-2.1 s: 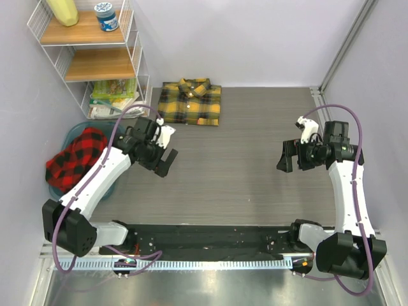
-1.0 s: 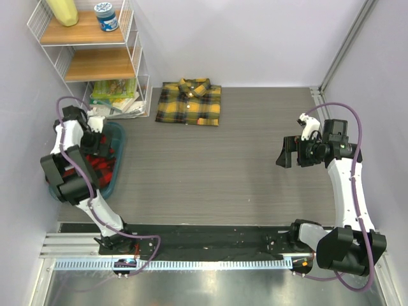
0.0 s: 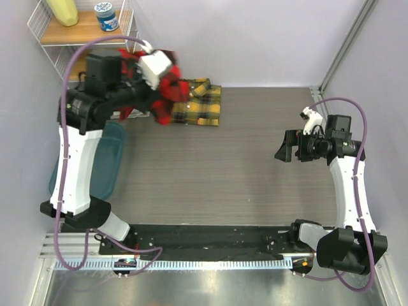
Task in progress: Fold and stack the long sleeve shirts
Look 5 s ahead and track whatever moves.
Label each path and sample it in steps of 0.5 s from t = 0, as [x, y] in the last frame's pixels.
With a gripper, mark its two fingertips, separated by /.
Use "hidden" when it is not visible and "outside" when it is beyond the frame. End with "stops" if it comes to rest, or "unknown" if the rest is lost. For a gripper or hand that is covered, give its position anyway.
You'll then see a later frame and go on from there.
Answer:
red and black plaid shirt: [152, 86] [219, 186] [220, 187] [220, 188] [221, 189] [221, 188] [222, 181] [224, 168] [230, 167] [237, 166] [239, 170]
robot's left gripper: [161, 94]/[161, 95] [177, 156]/[190, 170] [160, 186]/[170, 199] [159, 181]/[159, 181] [169, 182]/[173, 197] [174, 199]/[175, 210] [161, 171]/[161, 171] [173, 165]/[173, 165] [199, 142]/[199, 142] [246, 125]/[246, 125] [191, 145]/[203, 153]
robot's right gripper: [276, 155]/[295, 154] [276, 154]/[294, 152] [252, 180]/[266, 169] [245, 180]/[251, 174] [267, 136]/[267, 136] [246, 188]/[256, 177] [269, 156]/[269, 156] [273, 134]/[284, 126] [256, 149]/[267, 142] [260, 135]/[274, 124] [281, 151]/[298, 140]

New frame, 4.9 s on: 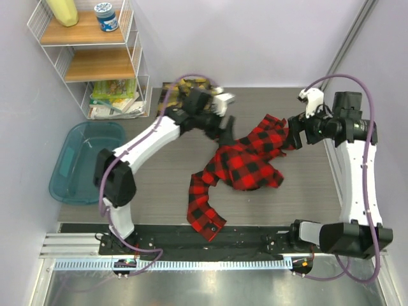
red and black plaid shirt: [239, 170] [238, 170] [240, 168] [250, 167] [258, 164] [258, 158] [258, 154] [260, 145] [267, 167] [273, 172] [269, 177]
robot's left gripper: [225, 135]/[237, 143] [179, 183]/[190, 195] [198, 198]/[199, 201] [228, 150]/[228, 150] [250, 133]/[250, 133] [236, 105]/[237, 105] [237, 108]/[237, 108] [237, 95]/[237, 95] [244, 125]/[258, 129] [250, 135]/[264, 147] [227, 160]/[227, 160]
robot's right gripper: [286, 140]/[305, 130] [257, 174]/[267, 160] [258, 169]/[269, 155] [259, 154]/[275, 135] [258, 164]/[273, 143] [263, 163]/[280, 143] [258, 147]/[274, 130] [263, 151]/[263, 151] [297, 147]/[297, 147] [319, 149]/[319, 149] [315, 137]/[315, 137]

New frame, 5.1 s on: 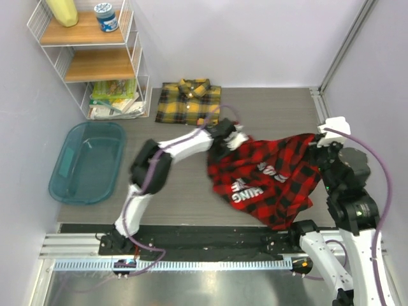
red and black plaid shirt: [266, 178] [220, 183] [220, 183] [220, 183] [220, 183] [216, 186] [214, 189] [216, 189] [220, 187] [218, 191] [218, 192]
robot's left gripper: [217, 162]/[217, 162] [154, 176]/[166, 185] [189, 177]/[198, 192] [200, 178]/[203, 183] [204, 172]/[211, 183] [207, 180]/[207, 180] [216, 152]/[216, 152] [214, 150]/[220, 156] [196, 209]/[196, 213] [211, 151]/[219, 164] [222, 171]/[230, 184]
robot's right gripper: [312, 137]/[312, 137] [273, 138]/[273, 138] [268, 140]/[268, 140] [268, 142]/[268, 142] [268, 144]/[268, 144] [268, 147]/[268, 147] [269, 153]/[269, 153] [269, 154]/[269, 154] [285, 140]/[285, 140] [277, 154]/[277, 154] [277, 157]/[277, 157]

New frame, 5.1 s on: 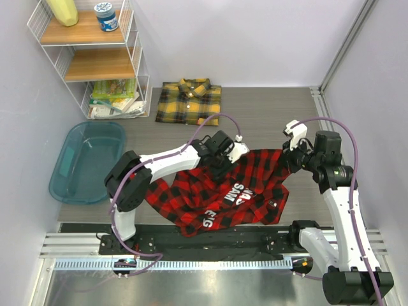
red and black plaid shirt: [218, 192] [218, 192] [218, 192] [218, 192] [219, 188] [220, 186] [220, 186] [220, 181] [220, 164] [224, 155] [230, 117]
robot's left gripper: [219, 169]/[224, 176] [219, 157]/[222, 161] [222, 173]/[227, 183] [217, 169]/[217, 169] [219, 122]/[228, 131] [202, 149]/[205, 160] [210, 161]/[208, 173] [199, 162]/[199, 162] [159, 107]/[159, 107] [141, 136]/[141, 136] [161, 62]/[161, 62]
robot's right gripper: [277, 158]/[277, 158] [277, 158]/[277, 158] [277, 158]/[277, 158] [276, 158]/[276, 158] [276, 158]/[276, 158] [277, 155]/[277, 155] [277, 155]/[277, 155] [281, 152]/[281, 152] [296, 108]/[296, 108] [309, 116]/[309, 116] [301, 56]/[301, 56]

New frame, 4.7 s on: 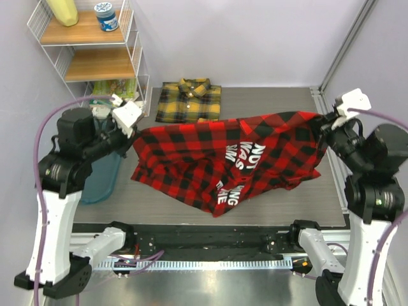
red and black plaid shirt: [228, 158] [231, 93] [313, 84] [303, 136] [291, 143] [288, 150] [288, 152] [288, 152] [286, 151] [260, 134] [243, 93]
robot's left gripper: [142, 132]/[142, 132] [163, 31]/[163, 31] outside [163, 118]/[173, 126] [181, 129]/[190, 140] [219, 165]/[225, 182] [226, 176]/[236, 196] [237, 178]/[249, 196] [236, 180]/[236, 180] [167, 153]/[167, 153] [174, 45]/[174, 45]
robot's right gripper: [309, 114]/[309, 114] [308, 21]/[308, 21] [380, 8]/[380, 8] [294, 102]/[294, 102] [311, 96]/[311, 96] [305, 98]/[305, 98] [306, 98]/[306, 98] [307, 98]/[307, 98] [309, 98]/[309, 98] [301, 123]/[301, 123] [302, 11]/[302, 11]

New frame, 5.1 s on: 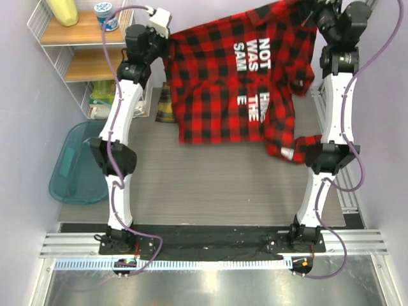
red and black plaid shirt: [244, 80] [228, 111] [213, 142] [220, 97] [224, 94] [220, 139] [219, 157] [219, 158] [218, 161] stops
robot's left gripper: [170, 38]/[170, 38] [130, 57]/[130, 57] [150, 190]/[150, 190] [155, 82]/[155, 82] [132, 47]/[132, 47] [147, 182]/[149, 188] [149, 174]/[151, 182] [158, 170]/[160, 173] [149, 184]/[154, 191] [188, 148]/[196, 158] [173, 143]/[183, 154]
robot's right gripper: outside [308, 60]/[308, 60] [273, 176]/[273, 176] [283, 78]/[283, 78] [302, 63]/[302, 63] [280, 192]/[286, 172] [281, 160]/[289, 150] [280, 166]/[284, 165] [282, 178]/[287, 176] [267, 165]/[280, 164] [262, 166]/[262, 166]

